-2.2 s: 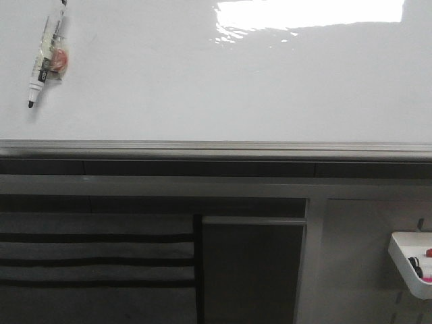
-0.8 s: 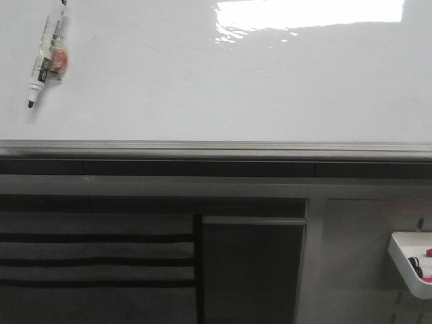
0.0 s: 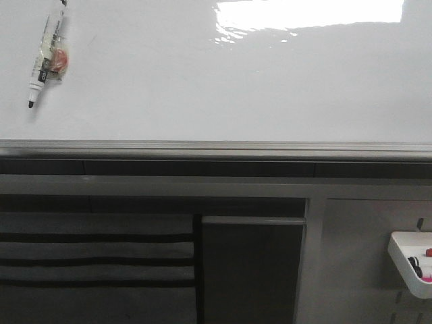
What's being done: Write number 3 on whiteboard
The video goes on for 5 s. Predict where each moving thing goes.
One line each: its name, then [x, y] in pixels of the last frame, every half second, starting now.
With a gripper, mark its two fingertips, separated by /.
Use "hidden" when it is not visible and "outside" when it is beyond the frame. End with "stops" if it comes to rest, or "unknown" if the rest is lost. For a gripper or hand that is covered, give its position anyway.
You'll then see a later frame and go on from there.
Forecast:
black marker with taped red magnet: [49, 53] [49, 53] [49, 53] [49, 53] [49, 53] [49, 53] [49, 53] [49, 53] [49, 53] [48, 50] [39, 45]
left gripper: outside outside outside outside outside outside [38, 82]/[15, 39] [45, 79]/[24, 45] [52, 76]/[32, 51] [51, 72]/[35, 61] [30, 75]/[20, 53]

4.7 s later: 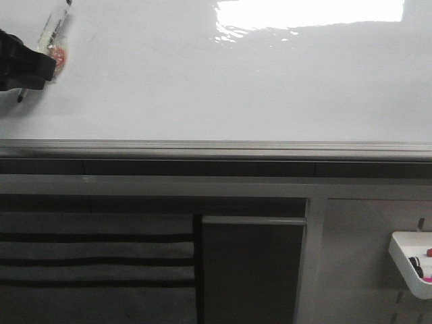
black marker with taped red magnet: [47, 49] [34, 43] [58, 31] [82, 20] [101, 11] [101, 11] [133, 20] [252, 5] [292, 3] [287, 1] [271, 28]
left gripper: [51, 72]/[35, 61] [16, 77]/[9, 49] [27, 75]/[21, 41] [38, 73]/[33, 34] [47, 71]/[42, 28] [47, 70]/[42, 27] [33, 62]/[42, 24] outside outside outside outside
right gripper: outside outside outside outside [164, 11]/[183, 14] [169, 10]/[185, 11] [190, 20]/[205, 17] [297, 0]/[307, 0] outside outside [282, 22]/[299, 25]

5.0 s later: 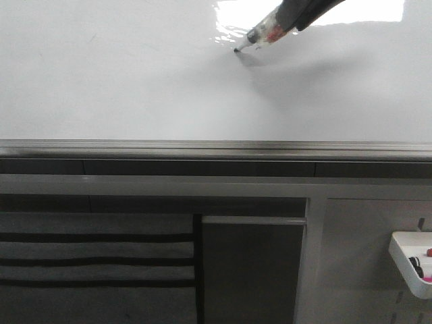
black marker with taped red magnet: [271, 28] [271, 58] [284, 81] [230, 31] [219, 12] [223, 6] [224, 4] [183, 3] [76, 31] [46, 48] [46, 49]
left gripper: outside outside outside outside outside [202, 52]/[189, 27] [202, 50]/[189, 25] [170, 39]/[158, 18] [73, 63]/[62, 40] [46, 73]/[48, 43] [36, 24]/[19, 10]
right gripper: [282, 22]/[299, 25] [280, 53]/[298, 55] [293, 78]/[311, 77] [243, 27]/[264, 27] [244, 8]/[263, 8] [263, 1]/[278, 1] [268, 0]/[282, 0] outside outside outside outside

